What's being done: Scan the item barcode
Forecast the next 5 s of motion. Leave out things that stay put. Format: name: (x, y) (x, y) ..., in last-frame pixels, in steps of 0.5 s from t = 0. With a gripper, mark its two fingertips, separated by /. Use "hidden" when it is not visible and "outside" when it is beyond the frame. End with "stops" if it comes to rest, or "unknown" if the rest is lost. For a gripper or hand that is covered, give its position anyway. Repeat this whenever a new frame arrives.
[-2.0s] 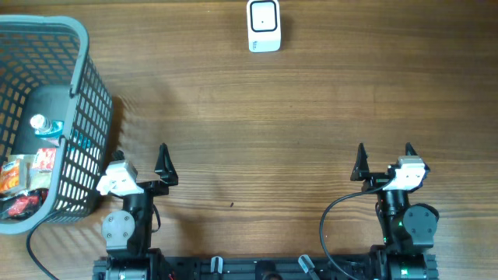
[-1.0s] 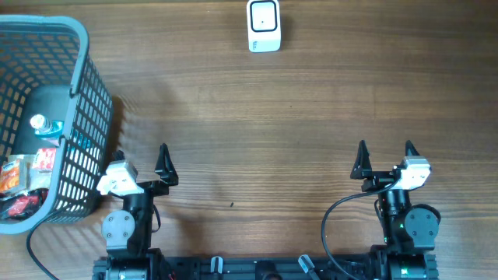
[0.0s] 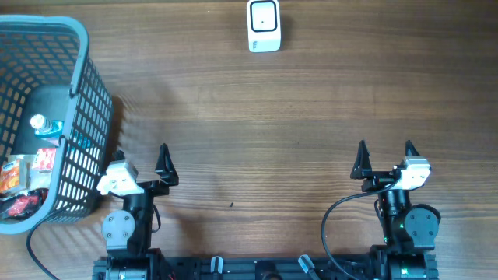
blue mouthwash bottle: (58, 131) (58, 131) (58, 131) (58, 131) (58, 131) (58, 131) (58, 131) (58, 131) (58, 131) (48, 122) (23, 98)
robot's left gripper: (124, 152)/(162, 145) (143, 138)/(178, 146) (126, 103)/(173, 114) (16, 58)/(61, 20) outside (32, 142)/(35, 105) (51, 146)/(54, 119) (56, 134)/(58, 119) (54, 132)/(56, 122) (48, 128)/(49, 118) (6, 105)/(5, 92)

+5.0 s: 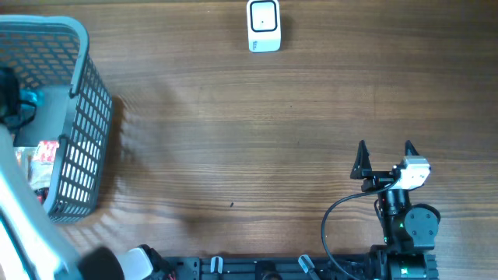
blue mouthwash bottle: (23, 98) (140, 37) (268, 110) (284, 114) (295, 114) stops
red tissue pack: (47, 151) hidden (47, 151) (47, 151) (47, 151) (47, 151) (47, 151) (47, 151) hidden (33, 83) (152, 90)
orange tissue pack: (14, 168) hidden (14, 168) (14, 168) (14, 168) hidden (14, 168) hidden hidden hidden (17, 156)
robot's left gripper: (6, 105)/(5, 92) (123, 53)/(127, 41) (258, 101)/(267, 95) (274, 107)/(295, 96) (278, 95)/(300, 84) (120, 38)/(140, 10) (3, 145)/(6, 111) (47, 167)/(52, 137) (56, 154)/(56, 153) (21, 116)/(21, 114) (157, 102)/(158, 101)

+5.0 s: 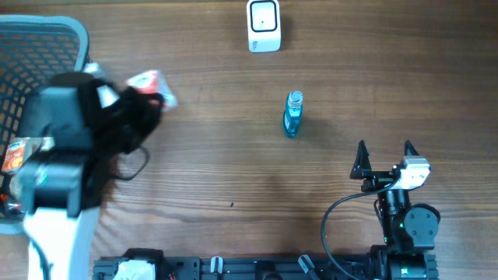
red tissue pack: (152, 90) (223, 123) (230, 123) (226, 110) (226, 110) (221, 118) (214, 126) stops
robot's left gripper: (157, 102)/(158, 101) (219, 126)/(222, 124) (222, 121)/(246, 109) (222, 105)/(236, 98) (231, 100)/(232, 99) (227, 97)/(241, 89) (96, 48)/(136, 18) outside/(2, 101) (47, 178)/(66, 142) (65, 186)/(73, 150) (66, 154)/(66, 154)

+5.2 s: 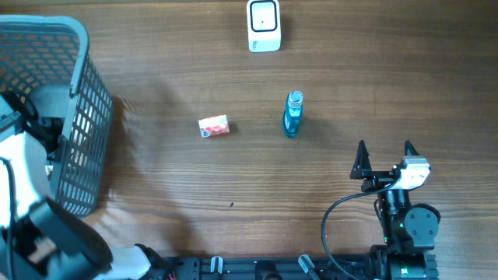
white plastic pouch: (43, 159) (47, 152) (50, 145) (49, 143) (52, 138) (51, 119) (52, 67) (161, 93) (230, 108) (231, 99) (231, 99)
robot's left gripper: (69, 141)/(69, 141) (43, 154)/(44, 112) (51, 177)/(47, 138) (66, 164)/(64, 126) (71, 157)/(68, 120) (66, 133)/(66, 133) (37, 84)/(37, 84) (192, 100)/(192, 100) (218, 105)/(229, 96) (85, 67)/(129, 38) outside/(14, 80)

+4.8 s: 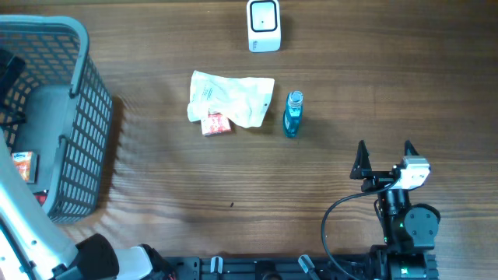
orange tissue pack: (23, 167) hidden hidden hidden hidden hidden hidden (134, 47) hidden (184, 120) hidden
robot's left gripper: outside/(0, 65) (9, 144)/(44, 115) (15, 148)/(42, 131) (5, 169)/(32, 151) (18, 167)/(42, 149) (28, 172)/(30, 170) (3, 86)/(4, 86) (212, 85)/(212, 85) (244, 113)/(250, 111) (222, 101)/(253, 85) (191, 84)/(212, 75)

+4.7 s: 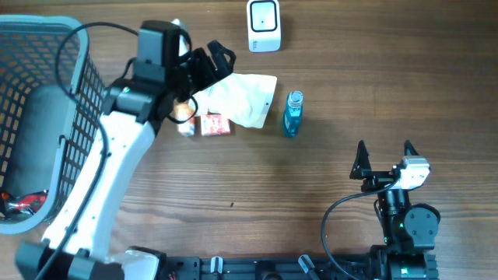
red tissue pack: (216, 124) (216, 124) (216, 124) (221, 127) (236, 132) (241, 135) stops
white plastic pouch: (233, 96) (233, 96) (233, 96) (236, 93) (246, 86) (250, 83) stops
orange tissue pack: (184, 120) hidden hidden hidden (212, 118) stops
red and black packet: (23, 205) (23, 205) (23, 205) (23, 205) (23, 205) (23, 205) (23, 205) (23, 205) (25, 199) (32, 181) (82, 121)
robot's left gripper: (200, 76)/(233, 57) (158, 98)/(168, 93) (157, 123)/(157, 123) (187, 118)/(187, 118) (214, 106)/(239, 99) (42, 99)/(81, 65) (11, 207)/(15, 164) (23, 216)/(27, 177) (29, 200)/(31, 186) (35, 186)/(35, 185) (12, 115)/(12, 115)

